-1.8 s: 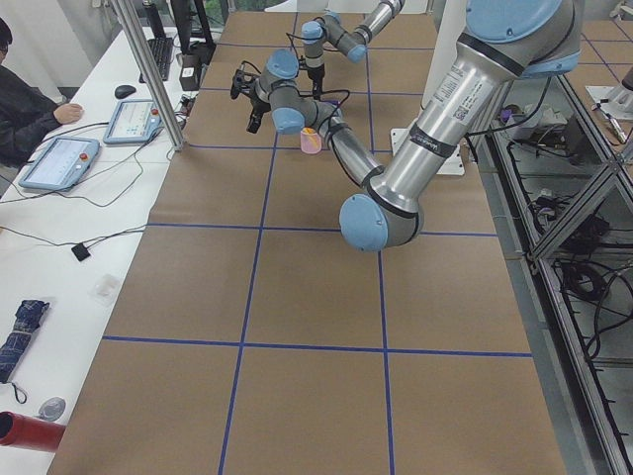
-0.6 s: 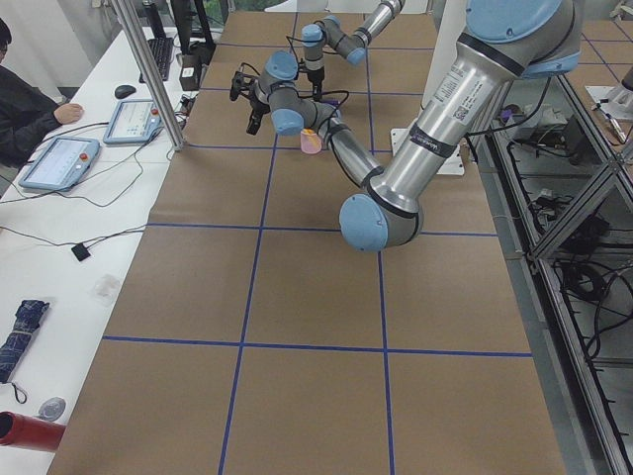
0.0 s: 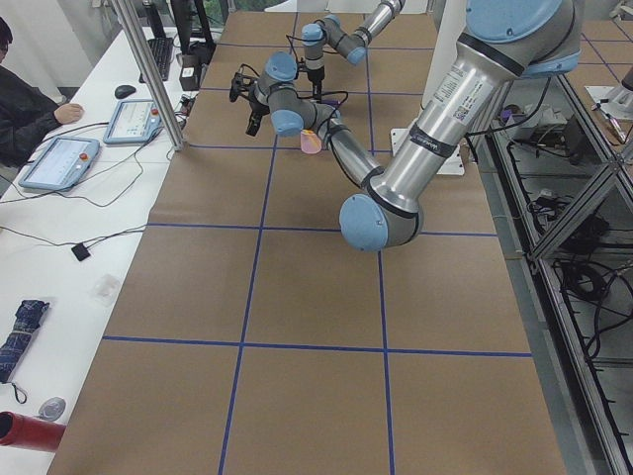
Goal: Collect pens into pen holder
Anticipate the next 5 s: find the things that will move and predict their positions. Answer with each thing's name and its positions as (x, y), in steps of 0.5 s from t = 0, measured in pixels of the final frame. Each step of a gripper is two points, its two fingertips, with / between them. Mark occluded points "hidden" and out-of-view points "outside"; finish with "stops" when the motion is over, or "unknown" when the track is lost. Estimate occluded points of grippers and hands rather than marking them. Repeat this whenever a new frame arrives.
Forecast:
purple pen: (324, 101) (324, 99) (313, 90) (300, 81) (292, 79) (297, 92) (301, 105) (305, 118) (308, 131) stops
robot's left gripper: (248, 134)/(254, 111) (248, 134)/(253, 112) (239, 140)/(246, 119) (229, 154)/(237, 133) (226, 165)/(234, 144) (225, 173)/(234, 153) (225, 177)/(233, 156) (225, 177)/(233, 157) (225, 179)/(233, 159) (223, 181)/(232, 160) (215, 199)/(224, 175)
robot's right gripper: (320, 105)/(320, 101) (320, 102)/(320, 100) (306, 84)/(307, 82) (289, 68)/(289, 67) (287, 78)/(286, 78) (292, 90)/(290, 89) (295, 103)/(293, 102) (301, 114)/(300, 113) (303, 117)/(300, 115) (309, 106)/(298, 101) (299, 80)/(293, 74)

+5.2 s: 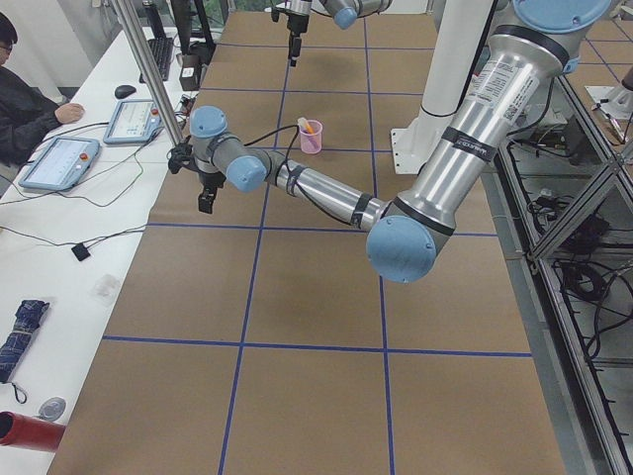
robot's left gripper: (209, 213)/(220, 190) (211, 265)/(229, 243) (202, 302)/(225, 277) (213, 327)/(236, 299) (227, 346)/(246, 313) (242, 337)/(252, 303) stops
robot's right gripper: (293, 67)/(291, 61) (287, 55)/(290, 45) (283, 29)/(285, 20) (293, 20)/(295, 12) (299, 13)/(301, 5) (306, 8)/(307, 1) (313, 4)/outside (318, 2)/outside stops

